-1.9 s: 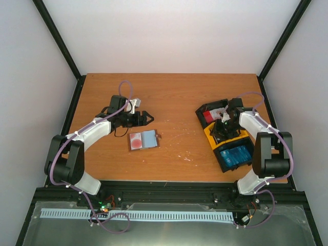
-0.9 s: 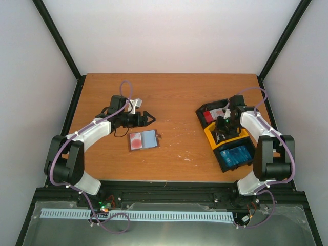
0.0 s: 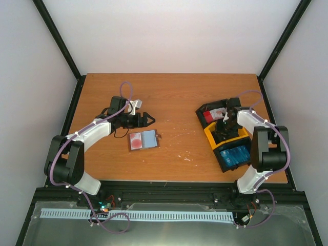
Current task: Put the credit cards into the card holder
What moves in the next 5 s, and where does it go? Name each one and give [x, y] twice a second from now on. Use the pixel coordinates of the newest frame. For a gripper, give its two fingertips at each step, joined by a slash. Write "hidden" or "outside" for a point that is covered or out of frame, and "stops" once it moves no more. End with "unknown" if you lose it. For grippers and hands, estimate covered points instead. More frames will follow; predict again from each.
black credit card: [225, 135] [225, 135] [225, 135] [225, 135] [223, 135] [222, 135] [221, 134] [214, 134] [215, 130] [202, 122] [197, 118]
robot's left gripper: [145, 122]/[155, 121] [145, 122]/[155, 121] [145, 122]/[155, 121] [145, 122]/[155, 121] [144, 122]/[155, 121] [144, 122]/[155, 121] [144, 122]/[155, 121] [144, 122]/[155, 120] [163, 122]/[172, 121] [188, 123]/[195, 117] [193, 119]/[195, 116]
robot's right gripper: [216, 134]/[221, 136] [213, 134]/[220, 136] [217, 134]/[225, 135] [215, 135]/[219, 136] [213, 133]/[216, 134] [209, 137]/[213, 138] [207, 137]/[211, 138] [213, 132]/[213, 132] [217, 127]/[217, 127] [205, 118]/[206, 118] [200, 114]/[200, 114]

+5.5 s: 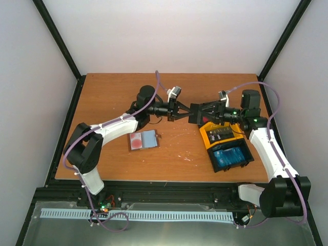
black credit card: [195, 114] [194, 106] [193, 102] [191, 98] [191, 98] [191, 98] [191, 97] stops
robot's left gripper: [193, 112]/[193, 112] [190, 104]/[190, 103] [188, 99]/[188, 99] [187, 97]/[187, 97] stops
robot's right gripper: [200, 109]/[201, 112] [201, 100]/[201, 103] [201, 99]/[201, 101] [199, 102]/[199, 104] [201, 100]/[201, 101] [199, 101]/[199, 102] [199, 100]/[199, 101] [199, 100]/[199, 102] [199, 100]/[199, 102] [197, 100]/[198, 101] [194, 99]/[195, 101]

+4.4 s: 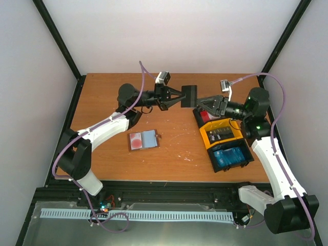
black credit card: [189, 96] [189, 96] [188, 96] [185, 97] [180, 100] [156, 113] [137, 134] [139, 138] [139, 138] [140, 139] [142, 139]
black credit card: hidden hidden hidden [191, 92] [194, 90] [184, 105] [162, 132] [154, 133] stops
robot's left gripper: [186, 96]/[186, 95] [185, 94]/[185, 94] [186, 97]/[186, 97] [182, 96]/[182, 95] [177, 99]/[177, 98] [151, 105]/[151, 105] [135, 135]/[135, 135] [137, 137]/[137, 137] [137, 138]/[137, 138] [138, 137]/[138, 137] [140, 139]/[140, 139]
robot's right gripper: [197, 101]/[198, 102] [195, 98]/[197, 100] [191, 98]/[192, 99] [190, 96]/[190, 96] [197, 89]/[197, 89] [194, 98]/[194, 99] [164, 134]/[164, 134] [154, 132]/[154, 132] stops

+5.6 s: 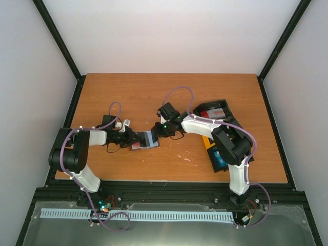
brown card holder with clear sleeves: [144, 140] [141, 141] [142, 141] [139, 142] [135, 145] [130, 148] [131, 148] [131, 147] [133, 146] stops
black credit card: [143, 139] [142, 141] [143, 140] [143, 142] [138, 145] [133, 147] [134, 147] [134, 146] [138, 145] stops
black credit card: [155, 134] [155, 131] [159, 133] [159, 133] [159, 134] [158, 134] [155, 135] [151, 136] [146, 138] stops
robot's left gripper: [141, 139]/[142, 139] [138, 141]/[145, 137] [140, 142]/[148, 137] [142, 142]/[150, 136] [134, 145]/[144, 139] [128, 149]/[141, 141] [125, 149]/[138, 141] [130, 150]/[139, 144] [133, 148]/[142, 142] [134, 145]/[142, 140] [136, 147]/[141, 144]
robot's right gripper: [156, 134]/[156, 134] [156, 132]/[156, 132] [160, 133]/[160, 133] [160, 133]/[160, 133] [160, 134]/[160, 134] [159, 135]/[159, 135] [156, 136]/[156, 136] [152, 136]/[152, 136] [147, 138]/[147, 138] stops

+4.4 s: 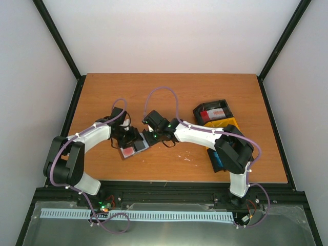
black credit card: [147, 138] [148, 139] [148, 141] [146, 141] [142, 142] [145, 141] [147, 140] [145, 140] [141, 139] [138, 139] [138, 138]
robot's left gripper: [134, 145]/[143, 140] [136, 147]/[141, 144] [135, 147]/[140, 144] [134, 147]/[138, 145] [131, 148]/[135, 146] [131, 148]/[133, 147] [131, 147]/[131, 147] [132, 147]/[132, 147] [131, 147]/[132, 147] [121, 142]/[123, 141] [116, 139]/[120, 136]
robot's right gripper: [149, 138]/[149, 137] [149, 139]/[149, 139] [149, 141]/[149, 141] [147, 141]/[148, 141] [142, 142]/[143, 142] [147, 141]/[147, 141] [148, 140]/[148, 140] [146, 140]/[146, 140] [143, 139]/[143, 139] [139, 143]/[139, 143] [131, 146]/[131, 146]

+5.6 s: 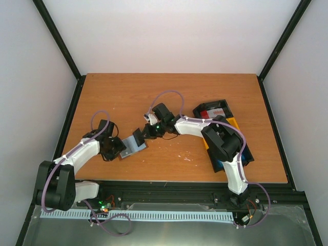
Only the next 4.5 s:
black credit card: [139, 137] [137, 140] [135, 140] [134, 140] [133, 142] stops
robot's right gripper: [140, 137]/[140, 137] [138, 139]/[138, 139] [136, 140]/[136, 140] [136, 140]/[136, 140] [135, 142]/[135, 142] [134, 143]/[134, 143] stops

